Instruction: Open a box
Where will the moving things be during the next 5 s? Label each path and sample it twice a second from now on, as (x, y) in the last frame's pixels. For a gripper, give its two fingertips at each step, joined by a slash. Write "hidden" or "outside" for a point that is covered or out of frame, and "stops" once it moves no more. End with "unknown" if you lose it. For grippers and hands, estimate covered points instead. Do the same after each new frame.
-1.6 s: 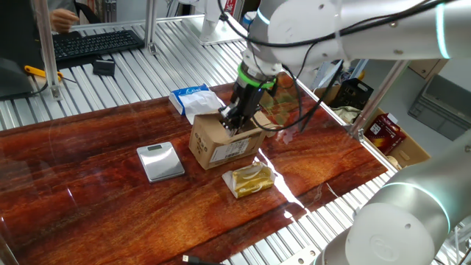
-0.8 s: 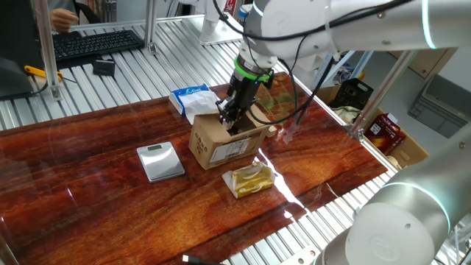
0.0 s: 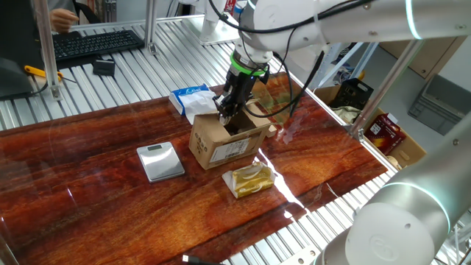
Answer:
gripper: (222, 123)/(222, 123) (222, 123)/(222, 123) (223, 123)/(223, 123) (222, 122)/(222, 122) (222, 123)/(222, 123) (222, 123)/(222, 123) (223, 120)/(223, 120) (219, 114)/(219, 114) (215, 106)/(215, 106) (207, 97)/(207, 97) (204, 98)/(204, 98)

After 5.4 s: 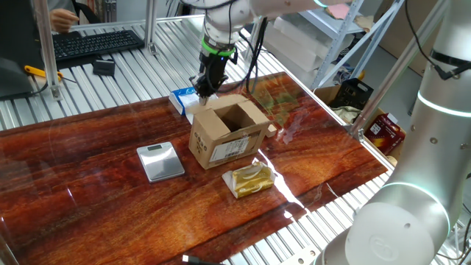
gripper: (202, 102)/(202, 102) (202, 108)/(202, 108) (202, 109)/(202, 109) (202, 103)/(202, 103) (204, 96)/(204, 96) (210, 97)/(210, 97) (214, 98)/(214, 98) (216, 99)/(216, 99) (215, 106)/(215, 106) (216, 111)/(216, 111) (215, 107)/(215, 107)

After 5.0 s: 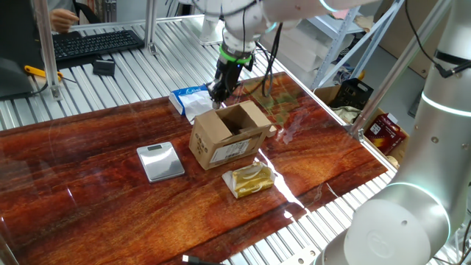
gripper: (215, 107)/(215, 107) (214, 99)/(214, 99) (221, 103)/(221, 103) (226, 106)/(226, 106) (229, 110)/(229, 110) stops

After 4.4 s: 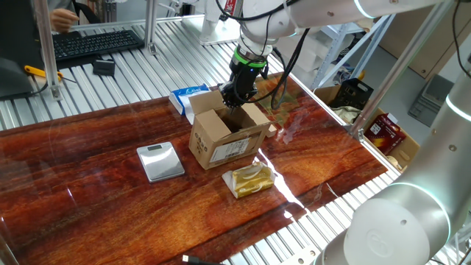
gripper: (228, 112)/(228, 112) (228, 112)/(228, 112) (236, 119)/(236, 119) (240, 121)/(240, 121) (242, 120)/(242, 120) (243, 116)/(243, 116) (244, 112)/(244, 112) (248, 106)/(248, 106) (252, 100)/(252, 100) (257, 97)/(257, 97) (259, 98)/(259, 98)

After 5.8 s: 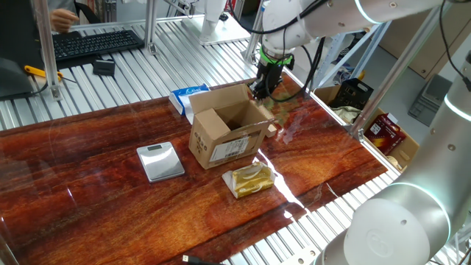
gripper: (258, 103)/(258, 103) (258, 105)/(258, 105) (258, 105)/(258, 105) (259, 101)/(259, 101) (258, 98)/(258, 98) (254, 98)/(254, 98) (249, 104)/(249, 104) (244, 110)/(244, 110) (240, 117)/(240, 117) (237, 121)/(237, 121) (236, 121)/(236, 121)

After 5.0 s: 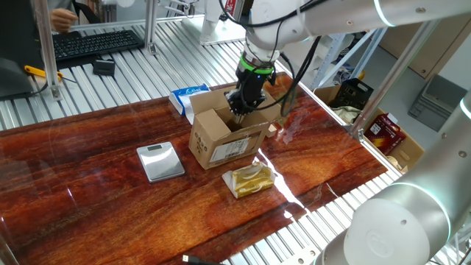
gripper: (236, 121)/(236, 121) (236, 121)/(236, 121) (236, 121)/(236, 121) (237, 121)/(237, 121) (236, 121)/(236, 121) (237, 121)/(237, 121) (236, 122)/(236, 122) (232, 128)/(232, 128) (230, 132)/(230, 132) (229, 135)/(229, 135) (226, 135)/(226, 135)

